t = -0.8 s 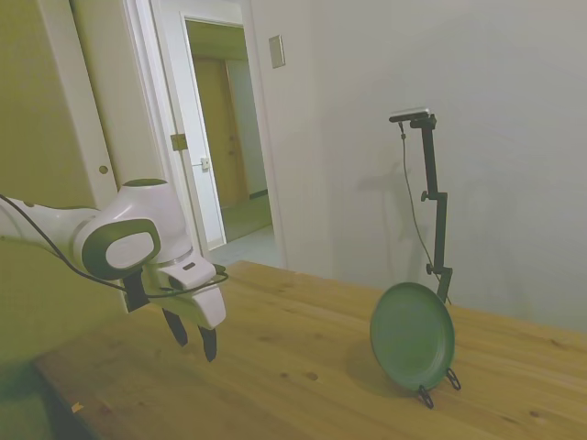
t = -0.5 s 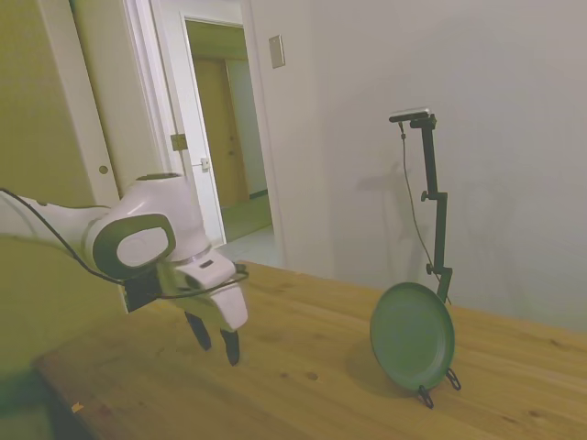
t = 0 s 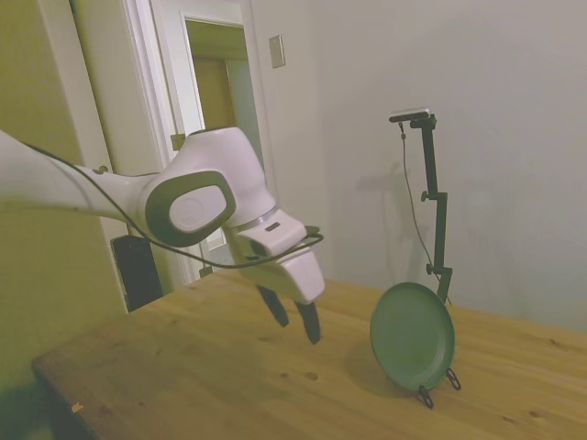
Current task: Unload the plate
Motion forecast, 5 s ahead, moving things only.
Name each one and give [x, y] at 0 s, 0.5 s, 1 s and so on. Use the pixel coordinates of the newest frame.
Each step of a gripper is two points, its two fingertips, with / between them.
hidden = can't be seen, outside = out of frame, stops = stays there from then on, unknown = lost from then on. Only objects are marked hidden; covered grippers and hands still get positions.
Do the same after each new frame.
green plate: [412, 336] [412, 336] [412, 336] [412, 336] [412, 336] [412, 336] [412, 336] [412, 336] [413, 337] [416, 336] [409, 325]
gripper: [313, 340]/[285, 324] [402, 328]/[367, 313] [416, 307]/[380, 290] [418, 290]/[380, 270] [427, 306]/[390, 282] [412, 297]/[377, 275] [398, 296]/[364, 274] [400, 302]/[369, 280] [399, 309]/[381, 295] [393, 302]/[390, 300] [394, 290]/[394, 290]

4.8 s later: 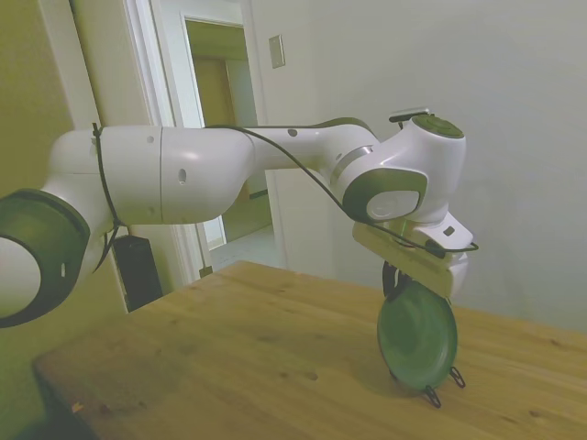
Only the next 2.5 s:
green plate: [417, 335] [397, 310] [376, 285] [355, 260] [364, 283] [373, 306]
gripper: [394, 298]/[393, 298] [390, 269]/[390, 269] [339, 221]/[339, 221] [331, 239]/[331, 239] [339, 271]/[339, 271] [343, 287]/[343, 287]

